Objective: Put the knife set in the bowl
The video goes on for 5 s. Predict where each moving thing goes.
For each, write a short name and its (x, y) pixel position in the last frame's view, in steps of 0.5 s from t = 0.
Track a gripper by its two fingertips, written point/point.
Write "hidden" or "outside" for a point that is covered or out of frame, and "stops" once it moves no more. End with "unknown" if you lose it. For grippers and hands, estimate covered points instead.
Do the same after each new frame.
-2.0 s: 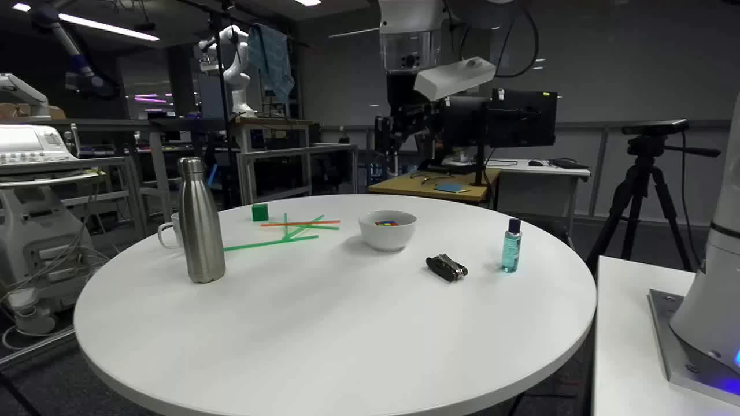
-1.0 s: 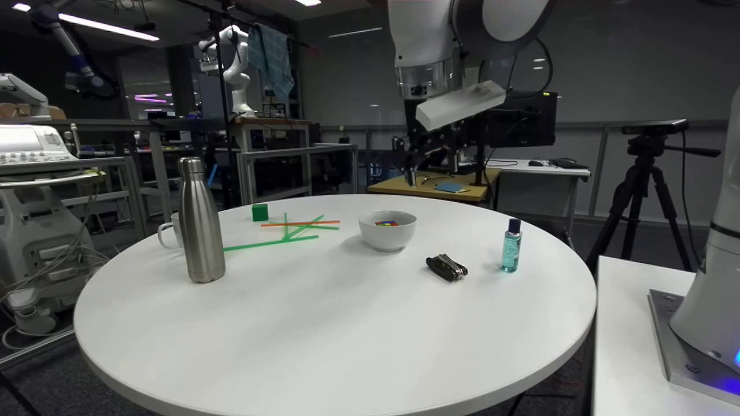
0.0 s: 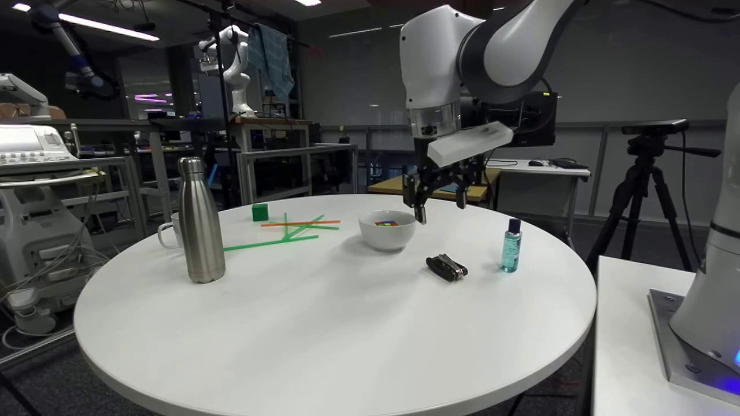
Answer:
gripper: (458, 208)/(422, 222) (456, 210)/(421, 224) (458, 212)/(422, 225) (460, 219)/(425, 232) (454, 232)/(419, 243) (457, 241)/(422, 252) (463, 245)/(429, 256) (475, 248)/(442, 261) (475, 251)/(444, 263) (471, 255)/(440, 266) (468, 259)/(439, 271)

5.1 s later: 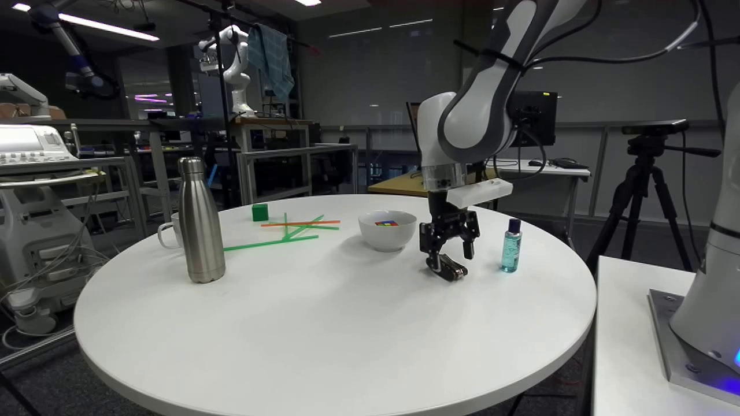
black folding multi-tool knife set: (446, 268) (446, 268) (446, 268) (447, 268) (448, 268) (450, 268) (451, 267) (446, 264) (435, 254) (423, 239) (407, 222)
gripper: (466, 259)/(437, 270) (450, 252)/(422, 261) (453, 250)/(424, 259) (454, 250)/(425, 259) (458, 256)/(429, 265) (457, 263)/(433, 272) (450, 267)/(437, 272) (447, 265)/(433, 270) (435, 255)/(420, 259) (425, 239)/(409, 243) (409, 222)/(394, 226)

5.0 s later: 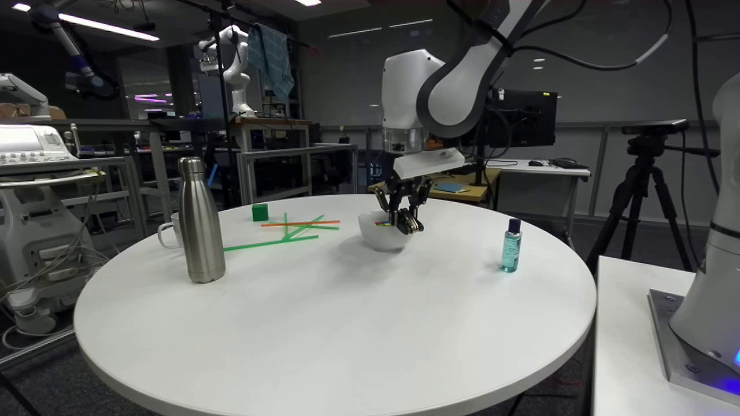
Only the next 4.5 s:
black folding multi-tool knife set: (407, 222) (396, 213) (393, 214) (393, 213) (391, 212) (391, 215) stops
gripper: (409, 222)/(394, 226) (398, 213)/(383, 216) (397, 213)/(382, 217) (396, 213)/(382, 216) (396, 209)/(381, 213) (394, 212)/(380, 216) (397, 215)/(379, 220) (403, 208)/(373, 217) (398, 190)/(367, 199) (395, 164)/(360, 169)

